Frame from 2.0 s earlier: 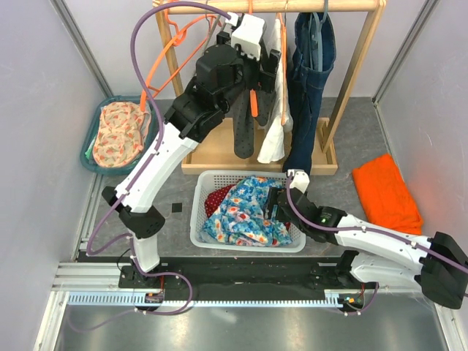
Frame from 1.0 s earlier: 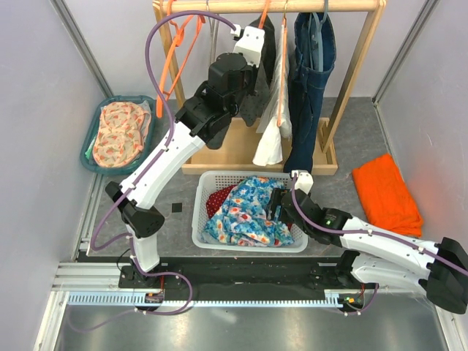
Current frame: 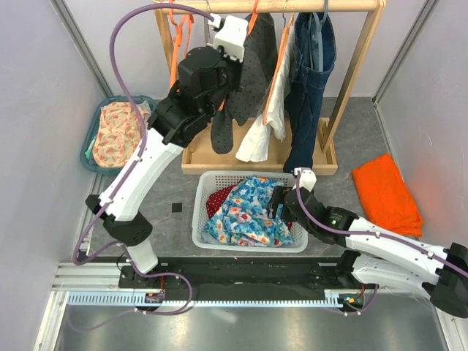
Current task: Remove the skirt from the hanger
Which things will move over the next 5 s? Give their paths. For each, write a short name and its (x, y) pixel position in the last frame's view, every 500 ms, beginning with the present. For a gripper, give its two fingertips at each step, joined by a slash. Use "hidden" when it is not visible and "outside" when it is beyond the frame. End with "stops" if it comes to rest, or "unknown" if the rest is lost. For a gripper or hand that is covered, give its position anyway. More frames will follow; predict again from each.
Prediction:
grey dotted skirt: (244, 83) (215, 95) (201, 111) (205, 114) (222, 117) (259, 107) (324, 125) (298, 159) (261, 160) (262, 200) (256, 213)
orange plastic hanger: (243, 56) (207, 64) (192, 84) (194, 85) (209, 88) (216, 80) (210, 74) (213, 66) (225, 55) (227, 50) (227, 50)
white skirt: (269, 101) (266, 99) (273, 95) (273, 95) (272, 96) (275, 98) (273, 95) (273, 94) (273, 94) (276, 94) (271, 94)
robot's left gripper: (238, 58)/(240, 59) (196, 79)/(198, 80) (180, 101)/(182, 102) (182, 103)/(184, 104) (193, 104)/(195, 105) (200, 95)/(202, 96) (195, 93)/(197, 93) (200, 86)/(202, 87) (223, 65)/(226, 66) (223, 59)/(225, 60) (222, 60)/(224, 61)
robot's right gripper: (267, 206)/(289, 206) (264, 163)/(290, 158) (206, 153)/(229, 142) (186, 148)/(199, 142) (241, 115)/(241, 115) (318, 106)/(318, 106) outside (320, 96)/(320, 96) (296, 115)/(296, 115) (272, 138)/(272, 138) (254, 163)/(254, 163)

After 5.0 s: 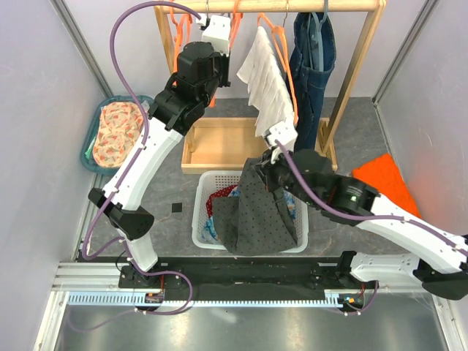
orange plastic hanger: (227, 50) (228, 51) (233, 52) (231, 48) (233, 53) (231, 52) (230, 50) (208, 51) (199, 53) (211, 54) (211, 55)
robot's left gripper: (222, 61)/(224, 61) (223, 65)/(225, 65) (209, 65)/(234, 70) (197, 60)/(230, 67) (194, 54)/(227, 63) (238, 33)/(268, 44) (243, 36)/(271, 42) (217, 25)/(248, 28) (211, 36)/(243, 41) (210, 54)/(243, 74) (214, 91)/(241, 114)
robot's right gripper: (253, 166)/(253, 166) (244, 180)/(244, 180) (248, 216)/(248, 216) (230, 212)/(241, 210) (237, 195)/(262, 188) (241, 201)/(261, 191) (249, 198)/(265, 187) (255, 191)/(272, 181) (277, 163)/(299, 155) (268, 78)/(302, 73) (283, 38)/(312, 35)

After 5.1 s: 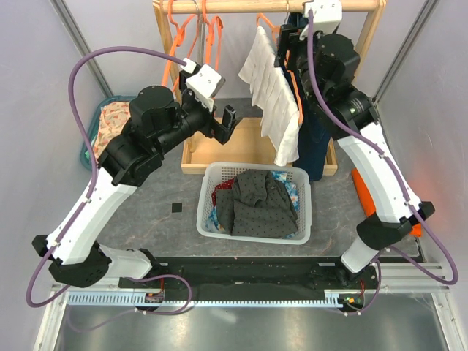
white skirt: (272, 95) (272, 95) (273, 95) (273, 95) (270, 94) (263, 92) (262, 95) (260, 94) (257, 105) (256, 116) (262, 116)
light orange hanger with metal hook: (283, 64) (283, 64) (282, 64) (281, 62) (279, 62) (276, 63) (265, 62) (274, 64) (276, 73) (273, 81) (271, 80)
robot's left gripper: (215, 93)/(242, 116) (219, 101)/(245, 123) (225, 109)/(248, 132) (225, 111)/(249, 134) (225, 111)/(249, 134) (225, 111)/(248, 134) (224, 110)/(247, 133) (224, 113)/(247, 136) (256, 138)/(273, 165) (272, 164)/(285, 193) (284, 165)/(285, 167)
robot's right gripper: (278, 39)/(306, 36) (262, 65)/(285, 61) (265, 64)/(287, 60) (263, 62)/(290, 57) (277, 43)/(305, 40) (263, 58)/(282, 55) (268, 57)/(268, 57) (269, 47)/(269, 47) (284, 74)/(284, 74) (275, 79)/(275, 79) (276, 80)/(276, 80)

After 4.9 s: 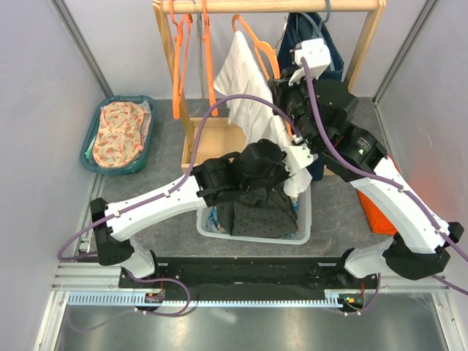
white skirt: (260, 113) (268, 123) (260, 124) (233, 117) (186, 180) (261, 162) (261, 198) (259, 203) (252, 191) (246, 186) (257, 190)
light orange hanger with metal hook: (271, 79) (273, 85) (276, 92) (295, 113) (301, 115) (311, 107) (313, 110) (313, 110) (311, 113) stops
robot's left gripper: (283, 166)/(285, 168) (268, 162)/(269, 164) (259, 154)/(259, 154) (215, 72)/(215, 72) (228, 74)/(228, 74) (249, 108)/(249, 108) (249, 160)/(249, 160) (222, 159)/(222, 159) (204, 136)/(204, 136) (195, 144)/(195, 144) (243, 168)/(243, 168)
robot's right gripper: (272, 81)/(272, 81) (278, 85)/(278, 85) (281, 89)/(281, 89) (299, 110)/(299, 110) (307, 111)/(307, 111) (316, 108)/(316, 108) (319, 107)/(319, 107) (319, 107)/(319, 107) (316, 110)/(316, 110) stops

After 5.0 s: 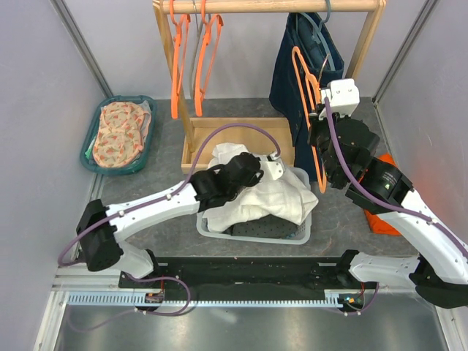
light orange hanger with metal hook: (311, 113) (297, 106) (285, 82) (268, 67) (255, 62) (241, 60) (233, 56) (253, 63) (249, 65) (245, 64) (244, 64)
robot's left gripper: (243, 165)/(243, 165) (233, 197)/(233, 197) (222, 185)/(232, 207) (226, 171)/(238, 197) (227, 179)/(235, 209) (222, 177)/(231, 207) (225, 167)/(237, 194) (232, 161)/(247, 184) (238, 155)/(252, 175) (245, 172)/(245, 172) (237, 210)/(237, 210)
robot's right gripper: (316, 111)/(316, 111) (301, 102)/(301, 102) (282, 76)/(282, 76) (270, 57)/(270, 57) (256, 55)/(256, 55) (245, 52)/(245, 52) (233, 79)/(257, 73) (283, 60)/(317, 57) (304, 58)/(341, 59) (309, 57)/(346, 58) (318, 58)/(355, 62)

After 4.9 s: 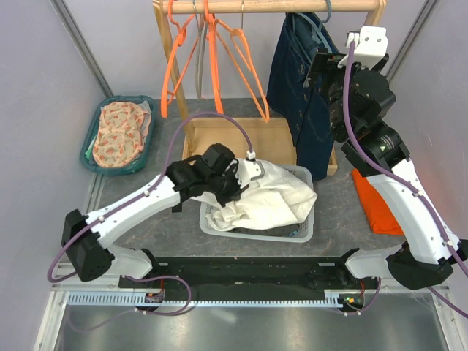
white skirt: (258, 196) (253, 197) (255, 195) (256, 194) (256, 194) (255, 194) (253, 194) (250, 193) stops
blue denim skirt: (309, 92) (309, 92) (307, 92) (304, 90) (304, 88) (308, 92) (312, 107) (313, 133) (294, 150) (298, 154) (294, 156)
blue-grey hanger: (320, 38) (320, 38) (320, 38) (317, 38) (316, 37) (319, 38) (325, 56) (327, 99) (318, 123) (314, 132) (312, 134)
robot's left gripper: (239, 198)/(239, 198) (228, 205)/(236, 226) (223, 193)/(234, 216) (230, 183)/(241, 209) (227, 176)/(239, 202) (223, 167)/(237, 192) (219, 162)/(234, 188) (209, 116)/(232, 146) (172, 51)/(209, 82) (217, 49)/(251, 75) (222, 57)/(251, 86)
robot's right gripper: (316, 58)/(353, 61) (322, 58)/(359, 64) (328, 34)/(366, 40) (308, 47)/(337, 48) (315, 50)/(318, 50) (317, 40)/(319, 40) (335, 62)/(338, 62) (347, 119)/(349, 117) (341, 142)/(342, 140) (336, 145)/(337, 143) (332, 146)/(333, 143)

